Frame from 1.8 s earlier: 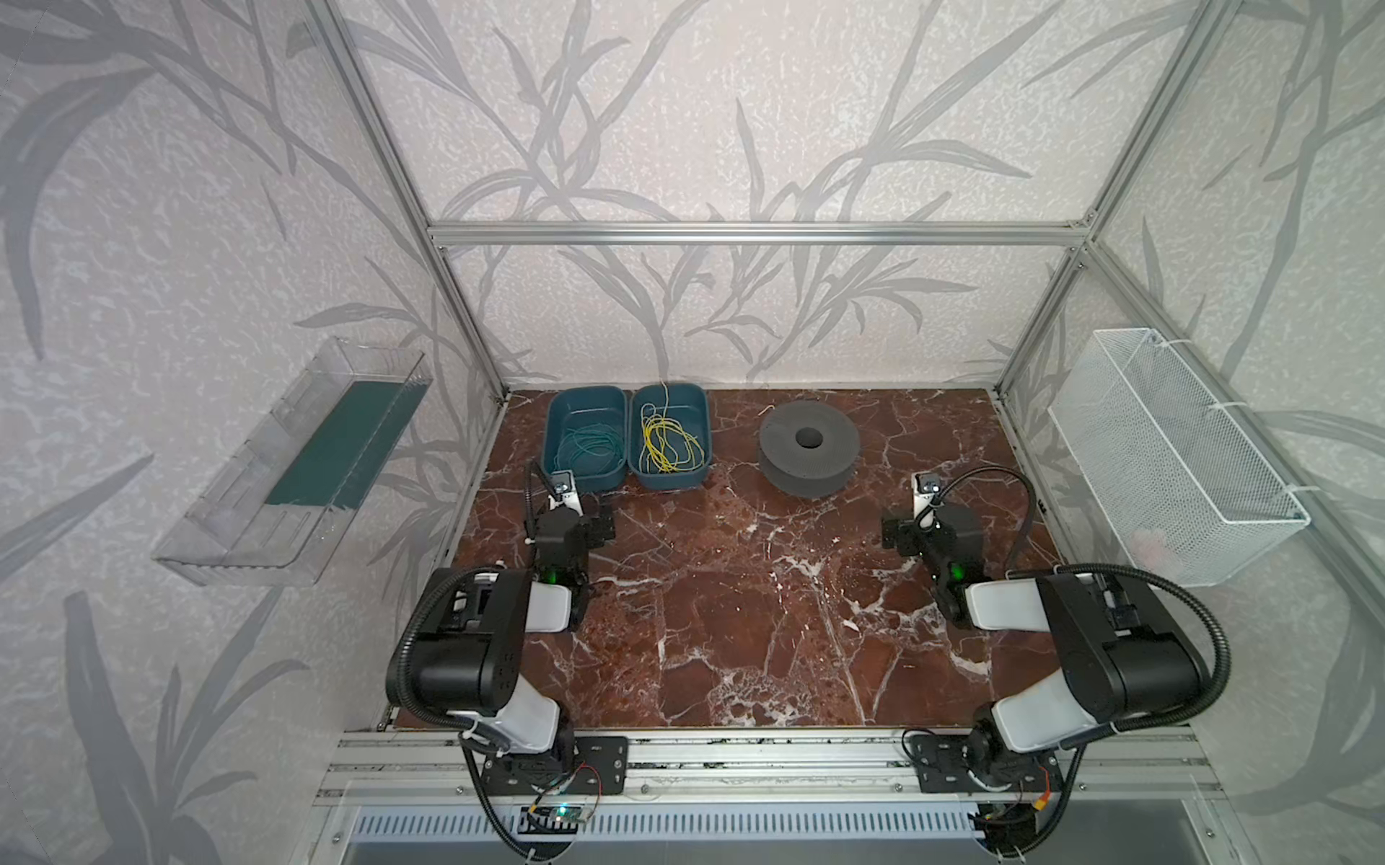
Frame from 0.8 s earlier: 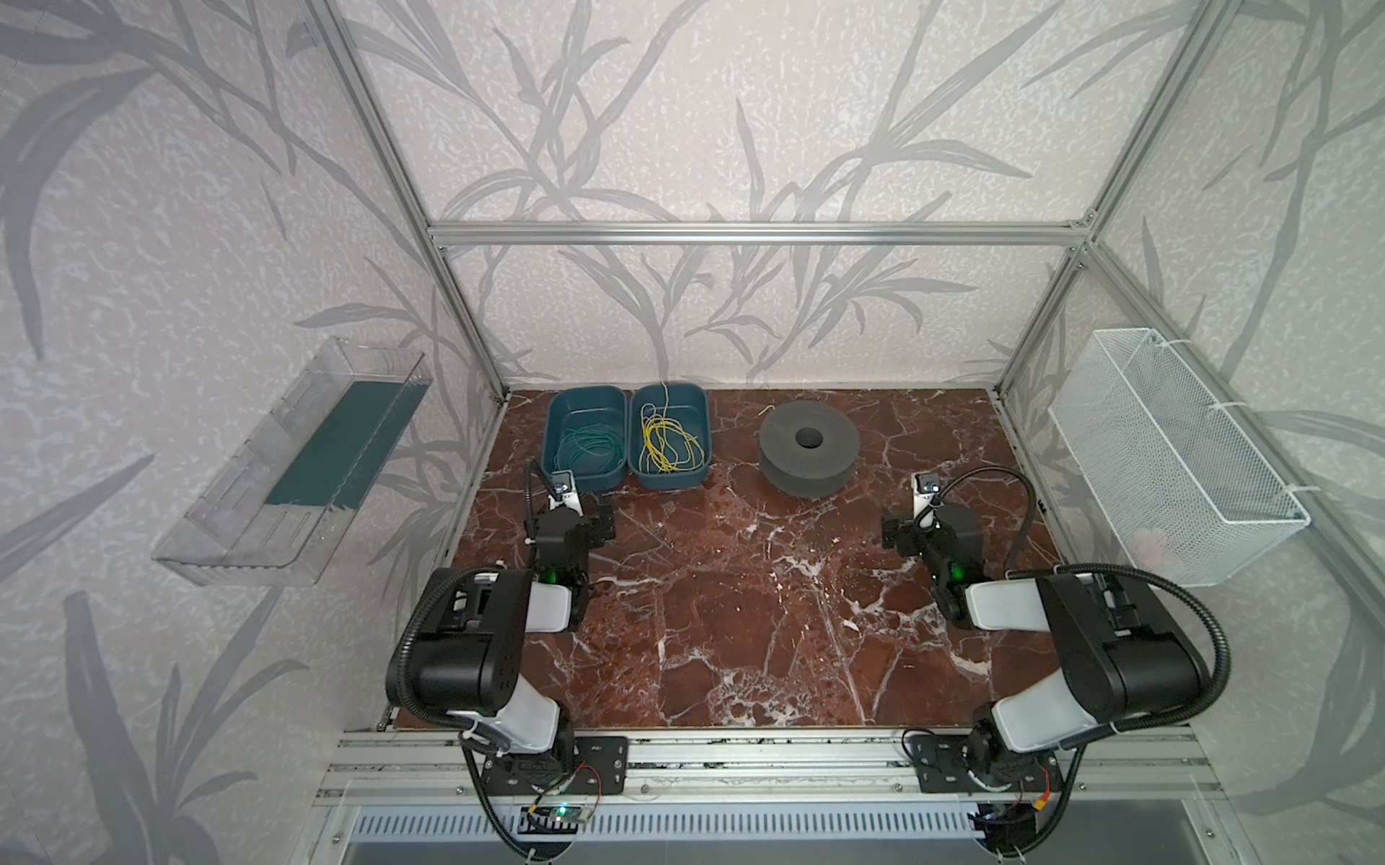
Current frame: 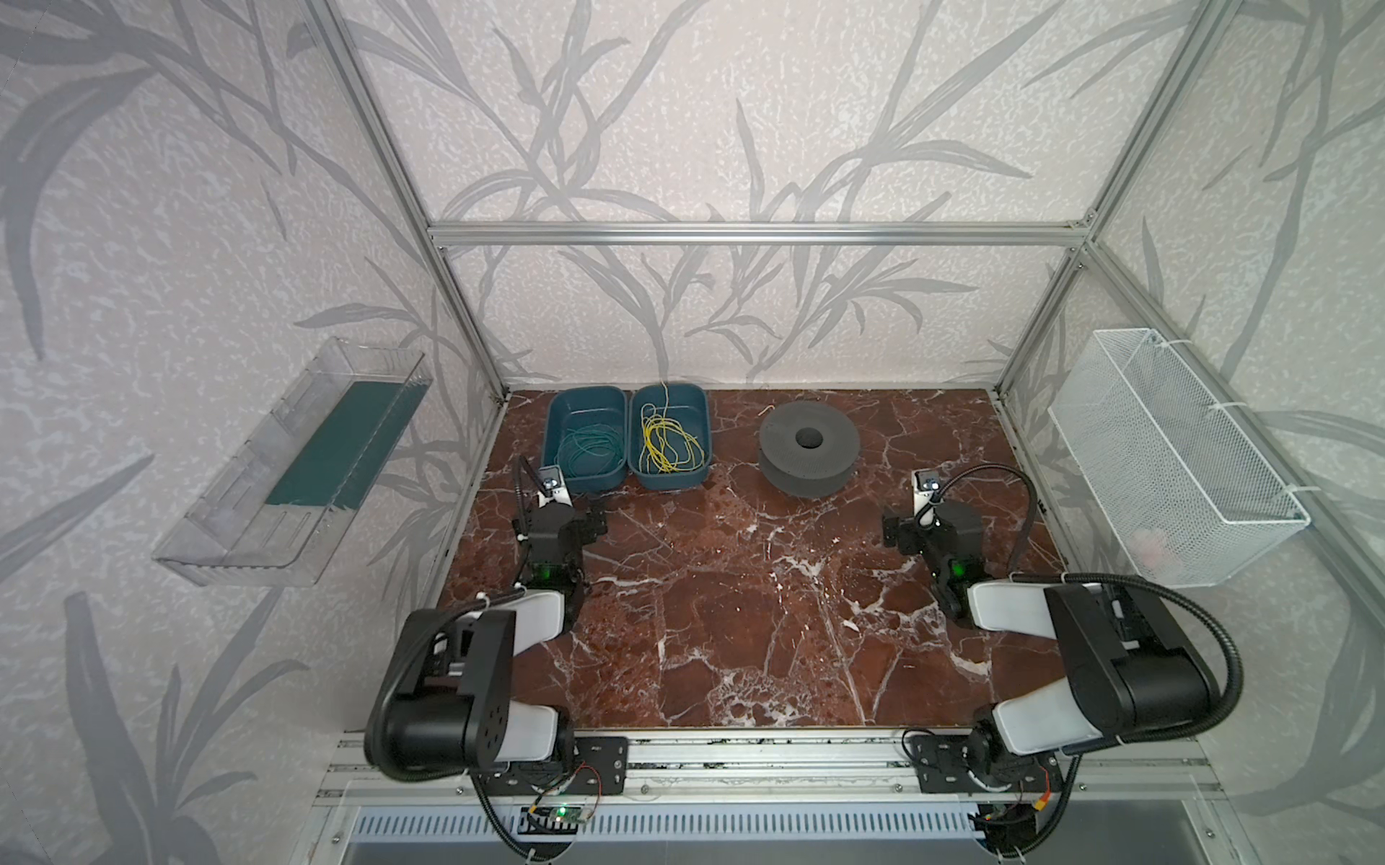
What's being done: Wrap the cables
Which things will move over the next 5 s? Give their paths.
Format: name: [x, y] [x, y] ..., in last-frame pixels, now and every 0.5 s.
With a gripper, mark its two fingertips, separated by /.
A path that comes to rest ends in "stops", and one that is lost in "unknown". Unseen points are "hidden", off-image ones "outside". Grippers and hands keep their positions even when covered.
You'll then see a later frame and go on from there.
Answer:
grey spool: [809, 448] [809, 448] [809, 448] [808, 446] [806, 445] [809, 451] [799, 483] [770, 542] [748, 586] stops
robot's left gripper: [532, 504]/[586, 493] [486, 464]/[539, 432] [577, 524]/[605, 494] [634, 521]/[652, 498] [644, 516]/[661, 494] [642, 511]/[660, 489] [633, 507]/[651, 486] [628, 510]/[645, 490] [629, 516]/[647, 495] [632, 494]/[653, 474] [622, 415]/[641, 406]
robot's right gripper: [885, 507]/[936, 499] [887, 428]/[937, 435] [850, 469]/[876, 484] [842, 455]/[850, 472] [837, 450]/[838, 457] [838, 445]/[838, 446] [840, 470]/[840, 470] [811, 539]/[811, 540] [789, 587]/[790, 587] [797, 587]/[804, 597] [857, 559]/[882, 561]

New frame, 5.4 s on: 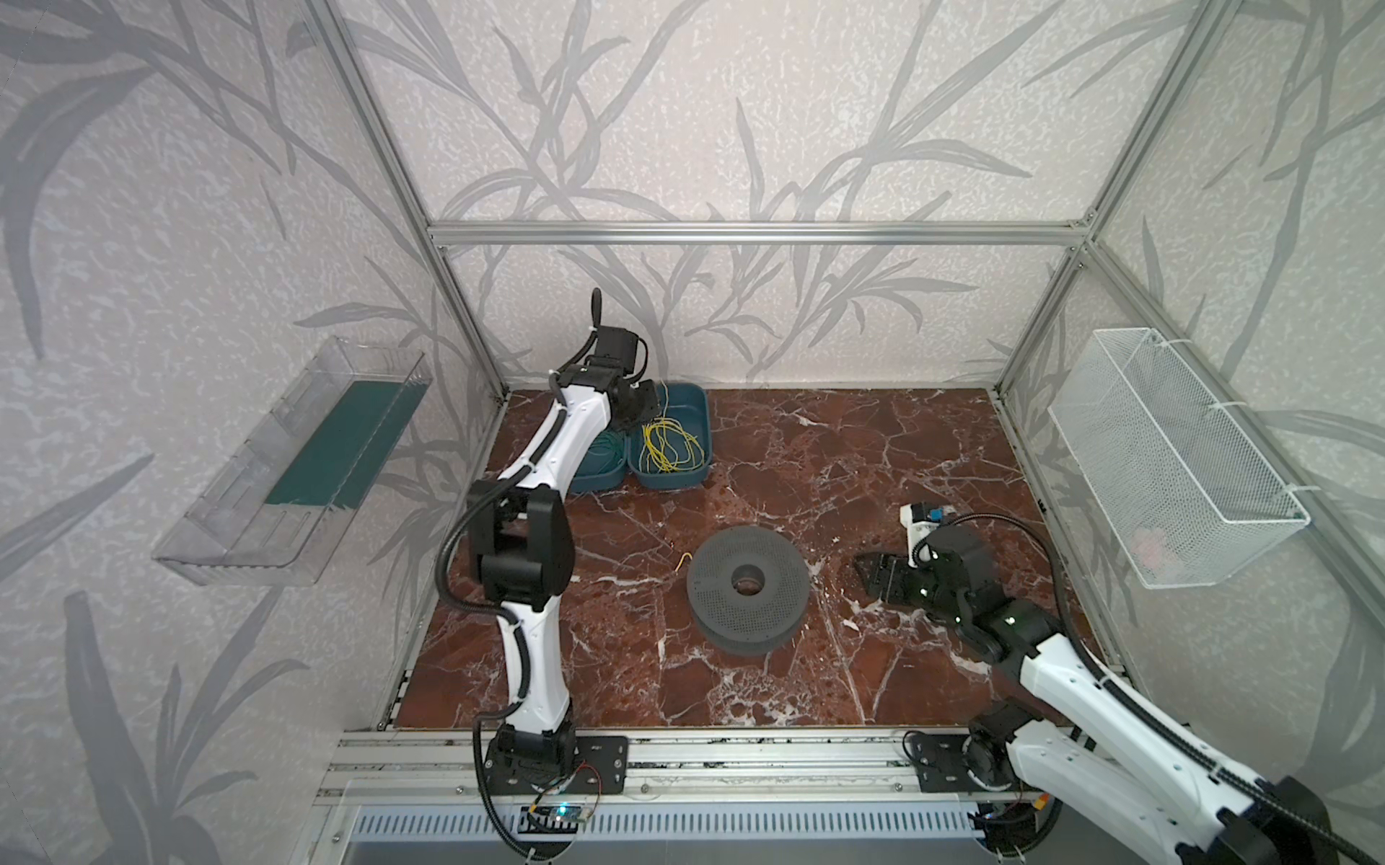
long yellow cable: [671, 445] [671, 445] [671, 445] [671, 445] [676, 430] [702, 439] [733, 465] [733, 473] [733, 473] [738, 477] [745, 483]
robot's left gripper: [644, 414]/[651, 412] [654, 436]/[662, 435] [643, 436]/[654, 436] [652, 441]/[653, 441] [656, 413]/[656, 413] [662, 388]/[663, 388] [701, 457]/[701, 457] [700, 464]/[700, 464] [700, 471]/[700, 471] [707, 481]/[707, 481] [710, 485]/[710, 485]
robot's right gripper: [855, 561]/[886, 565] [844, 559]/[875, 562] [841, 563]/[872, 566] [841, 563]/[872, 566] [842, 561]/[873, 564] [843, 560]/[873, 562] [827, 526]/[834, 526] [773, 542]/[779, 539] [768, 537]/[774, 534] [766, 522]/[771, 520] [779, 512]/[779, 512]

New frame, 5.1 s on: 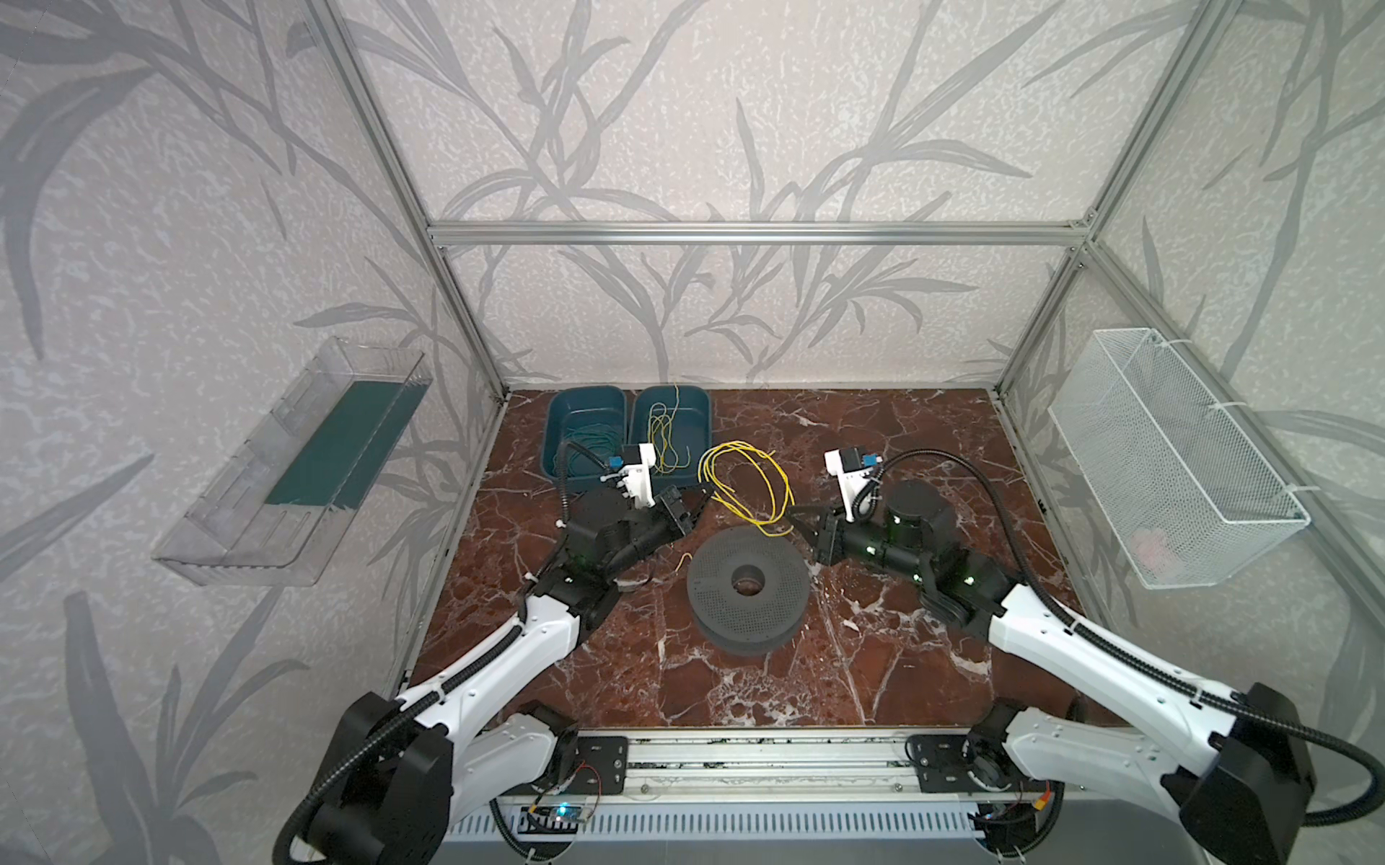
long yellow cable: [747, 484] [773, 488] [800, 478] [830, 468] [819, 467] [841, 462] [861, 458] [825, 472] [797, 481] [798, 481] [788, 492]
robot's left gripper: [711, 488]/[711, 487] [720, 507]/[720, 507] [701, 516]/[701, 516] [670, 514]/[670, 514] [609, 482]/[609, 482] [597, 487]/[605, 481] [597, 461]/[614, 452] [720, 431]/[739, 430] [753, 441]/[772, 446] [746, 442]/[772, 454] [765, 451]/[773, 456]
robot's right gripper: [788, 510]/[788, 510] [826, 503]/[826, 503] [887, 476]/[887, 476] [946, 469]/[946, 469] [955, 488]/[956, 488] [945, 484]/[945, 484] [927, 473]/[927, 473] [873, 485]/[873, 485] [863, 488]/[863, 488] [860, 488]/[860, 488] [852, 495]/[852, 495]

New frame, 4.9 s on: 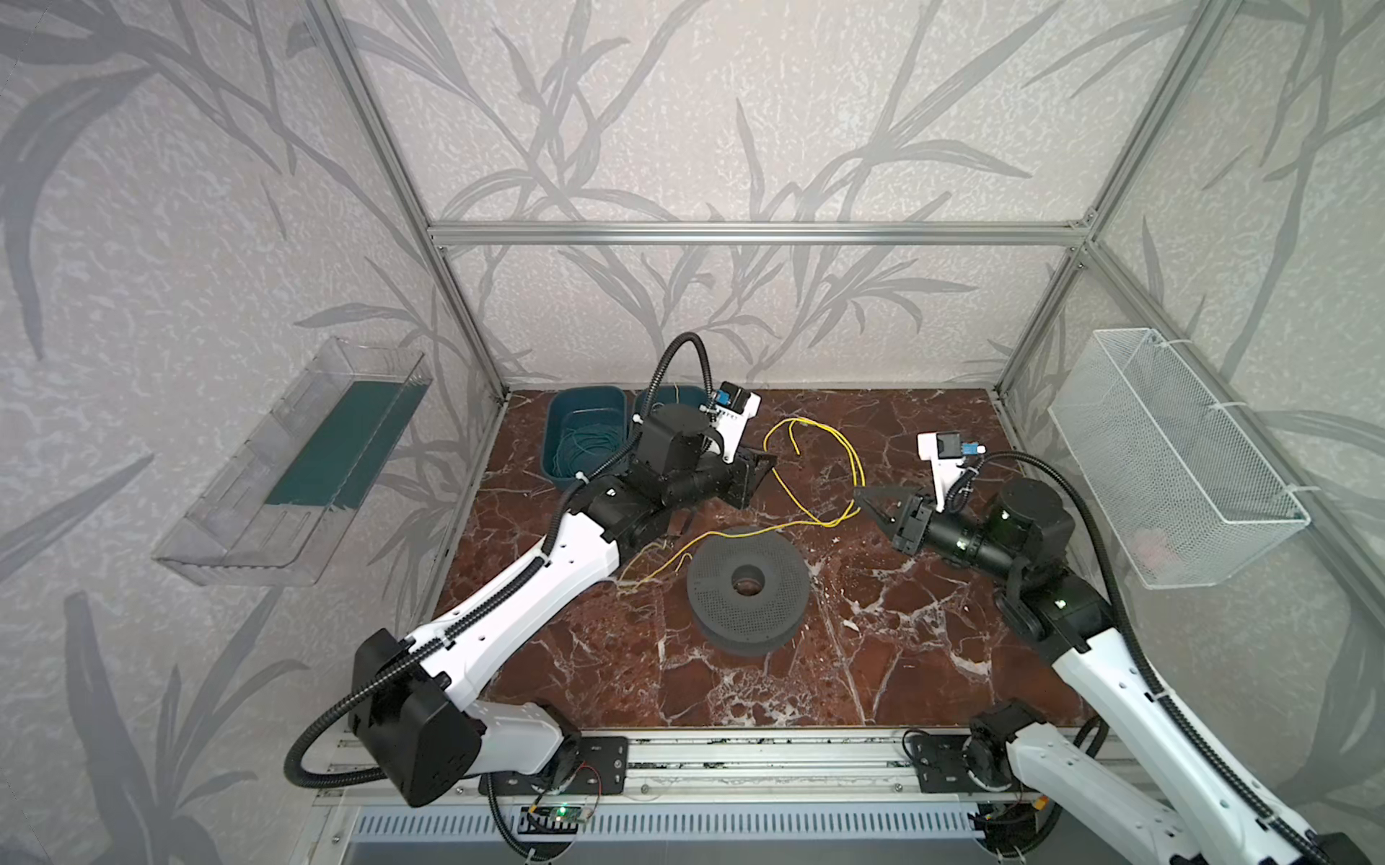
long yellow cable: [788, 491] [788, 491] [788, 487] [787, 490] [786, 492] [787, 494] [789, 503] [790, 511] [791, 516] [794, 521] [787, 526]
robot's left gripper: [762, 453]/[776, 460] [770, 449]/[770, 449] [769, 446]/[771, 447] [764, 445]/[779, 454] [779, 457]/[779, 457] [775, 461]/[775, 461] [778, 476]/[778, 476] [779, 482]/[779, 482] stops

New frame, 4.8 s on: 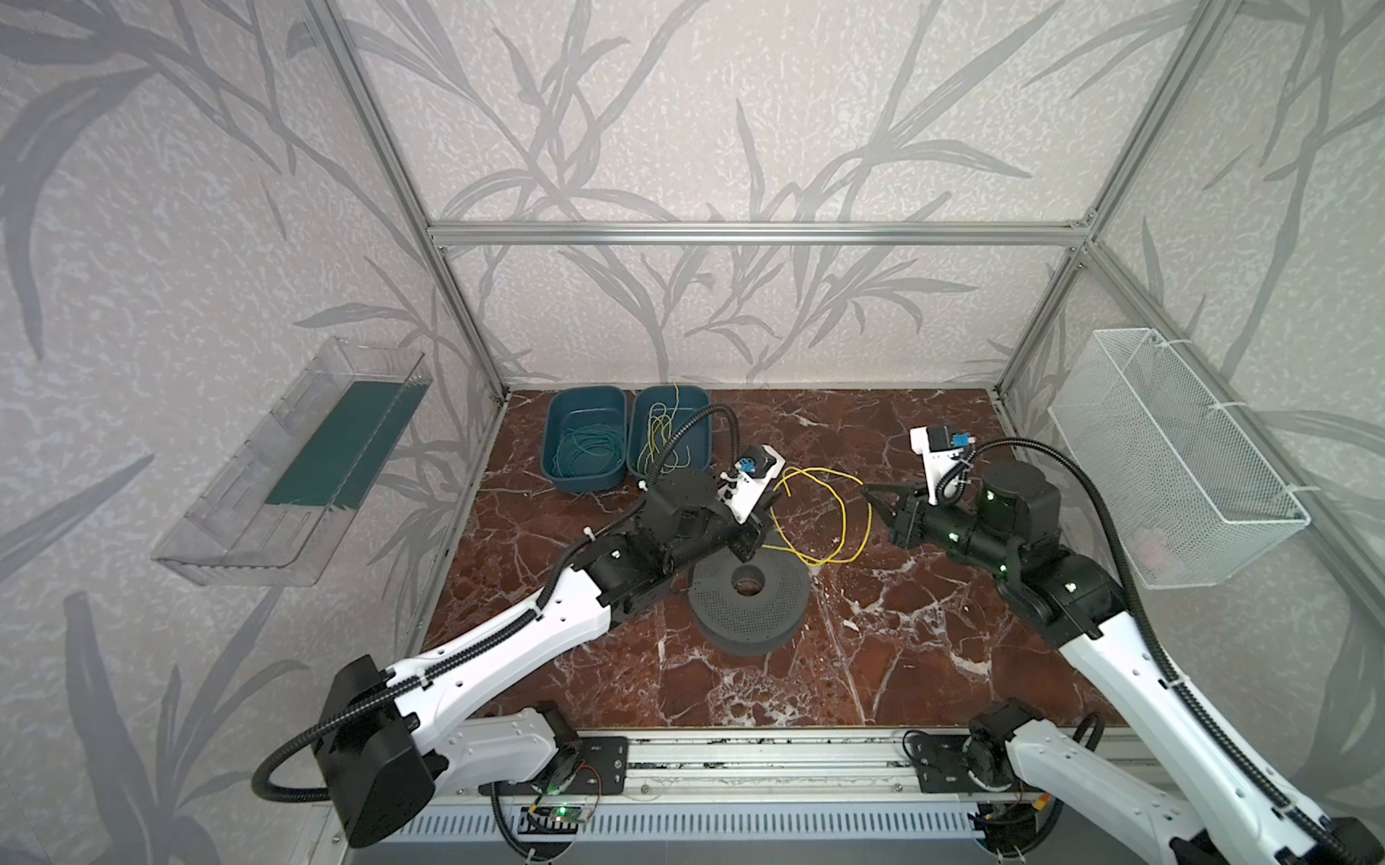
long yellow cable: [794, 525] [779, 528] [777, 530] [775, 532] [780, 528] [781, 518] [778, 508] [783, 499] [799, 472] stops
robot's left gripper: [776, 492]/[776, 492] [771, 489]/[771, 489] [775, 490]/[775, 490] [775, 492]/[776, 492] [776, 495]/[776, 495] [772, 489]/[772, 489] [747, 469]/[747, 469] [738, 474]/[738, 474] [721, 478]/[757, 496] [781, 447]/[813, 467] [830, 465]/[860, 480]
robot's right gripper: [866, 487]/[866, 487] [866, 479]/[873, 477] [799, 490]/[809, 482] [813, 482]/[821, 475] [805, 485]/[808, 483] [817, 491]/[818, 490] [847, 507]/[848, 507] [870, 496]/[870, 496] [895, 454]/[895, 454] stops

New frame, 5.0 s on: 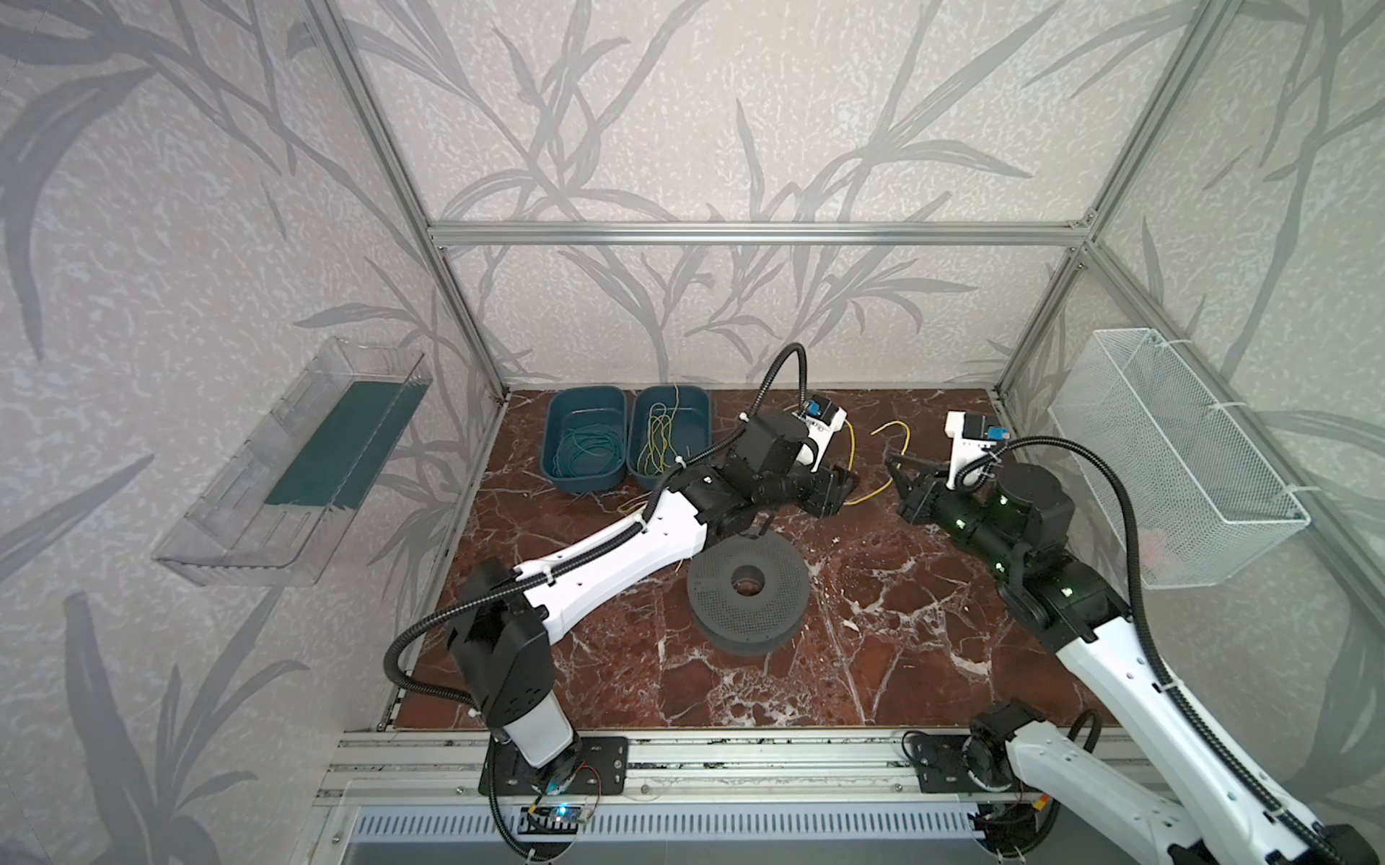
long yellow cable: [788, 471] [784, 471] [775, 469] [772, 446] [780, 427] [787, 407] [770, 406] [727, 467] [690, 506] [667, 502] [664, 500]
robot's left gripper: [832, 468]/[860, 482] [832, 472]/[832, 472] [741, 507]/[741, 508] [661, 480]/[661, 480] [642, 457]/[642, 457] [636, 447]/[636, 447] [586, 450]/[631, 478] [668, 390]/[714, 419] [793, 373]/[837, 397] [821, 398]/[860, 395] [818, 408]/[843, 388]
robot's right gripper: [888, 458]/[888, 458] [902, 455]/[902, 455] [949, 420]/[949, 421] [983, 387]/[983, 387] [1016, 388]/[1016, 388] [1017, 402]/[1018, 402] [1013, 390]/[1013, 390] [941, 393]/[941, 393] [873, 440]/[873, 440] [850, 452]/[850, 451] [853, 450]/[853, 450]

